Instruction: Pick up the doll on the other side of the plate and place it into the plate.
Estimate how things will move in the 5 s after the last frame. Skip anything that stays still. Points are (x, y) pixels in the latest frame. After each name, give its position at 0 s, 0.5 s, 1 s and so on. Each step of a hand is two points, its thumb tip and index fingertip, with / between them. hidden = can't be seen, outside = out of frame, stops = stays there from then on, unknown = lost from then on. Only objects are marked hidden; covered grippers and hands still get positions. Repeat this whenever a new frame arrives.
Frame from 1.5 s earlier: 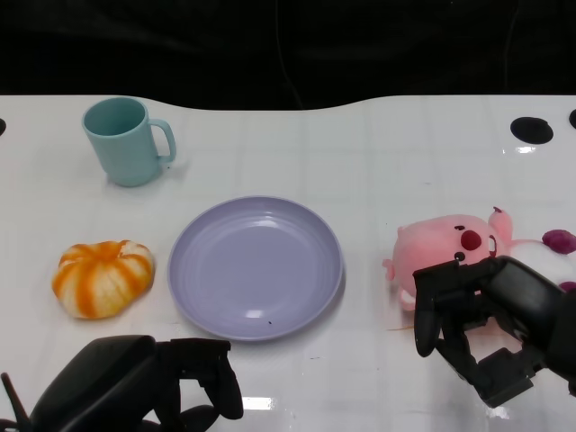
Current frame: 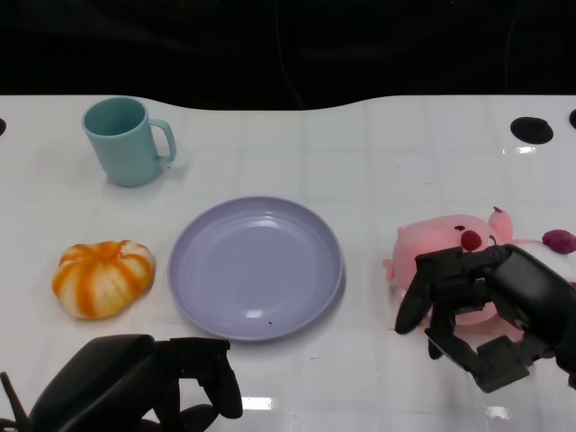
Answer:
pink plush doll: (488, 270) (488, 270) (488, 270) (488, 270) (488, 270) (488, 270) (487, 269) (481, 267) (471, 266) (462, 261) (453, 243)
hand on the left: (215, 409)/(235, 416) (215, 406)/(235, 413) (215, 403)/(236, 410) (214, 402)/(235, 409) (217, 404)/(238, 411) (223, 406)/(244, 412) stops
hand on the right: (427, 330)/(399, 332) (432, 325)/(397, 274) (437, 319)/(396, 215) (459, 288)/(417, 168) (475, 273)/(437, 175) (462, 273)/(430, 188) (446, 280)/(423, 209) (436, 278)/(418, 213) (423, 275)/(412, 220) (411, 270)/(405, 222) (407, 254)/(397, 200)

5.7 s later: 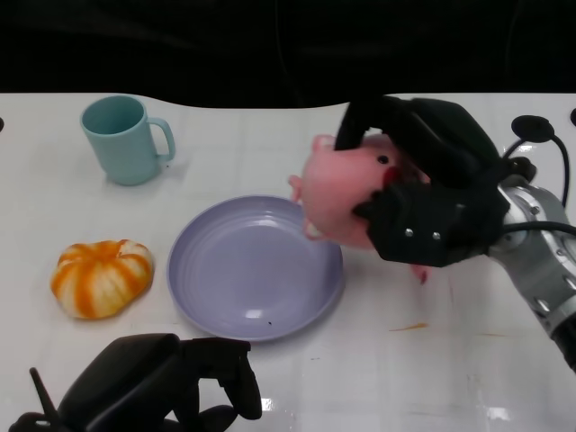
pink plush doll: (392, 197) (308, 192) (268, 216) (255, 252) (252, 229) stops
hand on the left: (234, 410)/(255, 418) (242, 411)/(262, 419) (248, 411)/(268, 419) (248, 411)/(269, 419) (248, 411)/(269, 418) (245, 411)/(266, 418) (242, 410)/(263, 417) (238, 406)/(259, 413) (237, 403)/(257, 410) (230, 405)/(250, 412) (223, 406)/(243, 414)
hand on the right: (354, 211)/(340, 151) (275, 213)/(253, 154) (243, 236)/(209, 174) (249, 251)/(192, 171) (264, 253)/(201, 156) (319, 275)/(256, 169) (374, 297)/(311, 182) (415, 310)/(361, 232) (445, 311)/(418, 323) (446, 327)/(428, 338) (447, 342)/(438, 353)

